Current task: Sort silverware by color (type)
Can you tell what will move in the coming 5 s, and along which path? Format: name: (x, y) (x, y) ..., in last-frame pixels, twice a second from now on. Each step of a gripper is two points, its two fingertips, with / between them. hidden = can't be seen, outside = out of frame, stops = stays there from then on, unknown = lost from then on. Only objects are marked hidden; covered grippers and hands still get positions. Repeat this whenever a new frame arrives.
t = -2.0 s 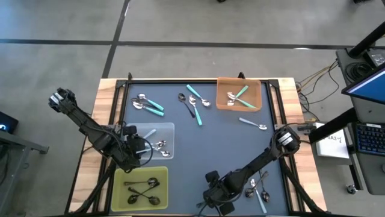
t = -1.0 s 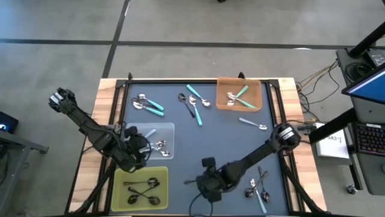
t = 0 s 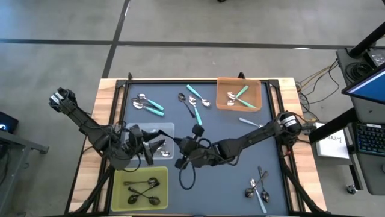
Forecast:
black spoon: (174, 139) (173, 139) (172, 139) (171, 138) (157, 154) (143, 171) (136, 184) (139, 185) stops
robot's left gripper: (161, 133)/(165, 140) (162, 133)/(164, 136) (161, 131)/(163, 134) (162, 133)/(162, 133) (163, 159)/(163, 159) (137, 169)/(137, 169) (138, 182)/(138, 182) (144, 178)/(144, 182) (159, 161)/(160, 169) (161, 159)/(163, 167) (163, 157)/(165, 164)
robot's right gripper: (174, 138)/(174, 138) (174, 138)/(174, 138) (173, 139)/(173, 139) (172, 143)/(172, 141) (200, 145)/(202, 139) (229, 152)/(231, 148) (239, 168)/(240, 163) (256, 179)/(258, 175) (262, 189)/(263, 185) (266, 183)/(264, 179) (261, 185)/(259, 182)

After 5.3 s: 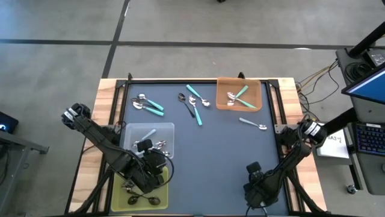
black spoon: hidden hidden (234, 166) (205, 147) (202, 145) (199, 142) (196, 140) (195, 139) (194, 138) hidden hidden
robot's left gripper: (164, 156)/(166, 163) (164, 156)/(166, 163) (169, 147)/(173, 154) (184, 144)/(188, 151) (190, 138)/(194, 145) (193, 135)/(195, 139) (195, 137)/(195, 137) (196, 136)/(196, 136) (196, 135)/(196, 135) (174, 167)/(174, 167) (148, 188)/(148, 188)
robot's right gripper: (259, 184)/(258, 181) (259, 184)/(259, 184) (232, 166)/(232, 165) (196, 143)/(196, 143) (194, 142)/(194, 142) (193, 141)/(193, 141) (193, 141)/(193, 141) (193, 142)/(193, 142) (199, 148)/(200, 144) (234, 165)/(236, 160) (247, 173)/(249, 169)

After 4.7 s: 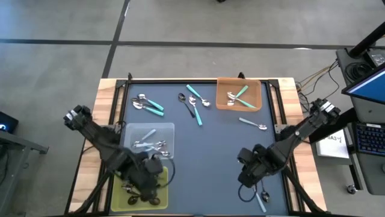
spoon with light blue handle: (258, 195) (258, 195) (258, 195) (258, 195) (258, 195) hidden (187, 145) (181, 140) (177, 137) (170, 139) (159, 143)
robot's left gripper: (155, 180)/(155, 180) (146, 195)/(146, 195) (145, 193)/(145, 195) (143, 177)/(144, 183) (137, 168)/(138, 174) (143, 152)/(146, 158) (158, 154)/(161, 159) (166, 148)/(169, 153) (175, 135)/(178, 140) (178, 134)/(179, 135) (177, 138)/(177, 139)
robot's right gripper: (244, 170)/(246, 166) (251, 179)/(253, 175) (249, 191)/(252, 186) (250, 192)/(254, 188) (256, 196)/(259, 192) (255, 194)/(255, 193) (203, 160)/(203, 160) (176, 137)/(177, 136) (175, 135)/(175, 135) (174, 135)/(174, 135) (182, 138)/(185, 133)

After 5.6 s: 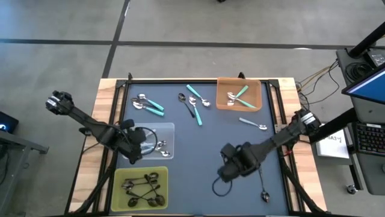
spoon with light blue handle: (146, 148) (152, 151) (157, 154) stops
black spoon: (263, 185) (263, 185) (263, 185) (263, 185) (264, 185) (250, 178) (226, 169) (202, 159) (201, 157) (198, 155) (185, 152)
robot's left gripper: (142, 140)/(142, 140) (143, 142)/(144, 149) (153, 149)/(154, 154) (155, 148)/(156, 153) (157, 148)/(158, 153) (177, 159)/(177, 165) (188, 156)/(188, 162) (193, 154)/(193, 160) (197, 146)/(198, 152) (197, 148)/(197, 148) (190, 145)/(190, 145)
robot's right gripper: (230, 163)/(234, 160) (251, 179)/(256, 176) (258, 186)/(262, 183) (262, 188)/(266, 185) (260, 188)/(262, 187) (245, 185)/(245, 185) (215, 165)/(215, 165) (200, 157)/(200, 157) (197, 155)/(197, 155) (197, 155)/(197, 154) (207, 152)/(209, 148)

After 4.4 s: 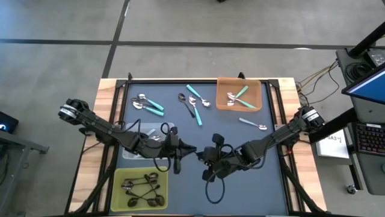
black spoon: (200, 156) (190, 150) (165, 157) (141, 176) (130, 187) (126, 190) stops
robot's left gripper: (197, 148)/(197, 148) (194, 146)/(194, 146) (169, 149)/(169, 149) (142, 172)/(142, 172) (134, 185)/(134, 185) (134, 183)/(134, 185) (156, 127)/(157, 130) (151, 121)/(153, 123) (138, 100)/(141, 101) (125, 86)/(128, 87) (126, 86)/(129, 88)
robot's right gripper: (197, 154)/(197, 154) (203, 154)/(204, 150) (233, 142)/(234, 139) (237, 137)/(238, 134) (239, 123)/(241, 120) (241, 109)/(243, 107) (244, 109)/(246, 107) (250, 122)/(252, 120) (248, 123)/(249, 121) (248, 122)/(249, 120) (246, 126)/(247, 124)

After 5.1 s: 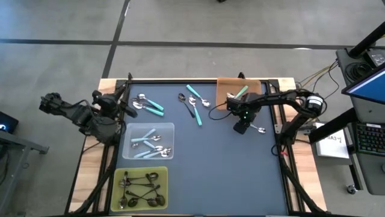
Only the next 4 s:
spoon with light blue handle: (253, 126) (247, 133) (245, 130) (235, 122) (199, 106) (184, 105) (180, 103) (180, 105) (180, 107)
robot's left gripper: (127, 87)/(130, 88) (128, 88)/(131, 89) (128, 88)/(131, 89) (135, 93)/(137, 95) (156, 110)/(158, 113) (165, 107)/(167, 110) (179, 108)/(181, 111) (176, 105)/(179, 109) (179, 103)/(182, 107)
robot's right gripper: (245, 127)/(246, 125) (239, 130)/(240, 129) (241, 130)/(242, 129) (229, 117)/(229, 117) (196, 96)/(196, 95) (176, 101)/(177, 100) (175, 100)/(176, 99) (177, 102)/(177, 101) (176, 105)/(176, 104)

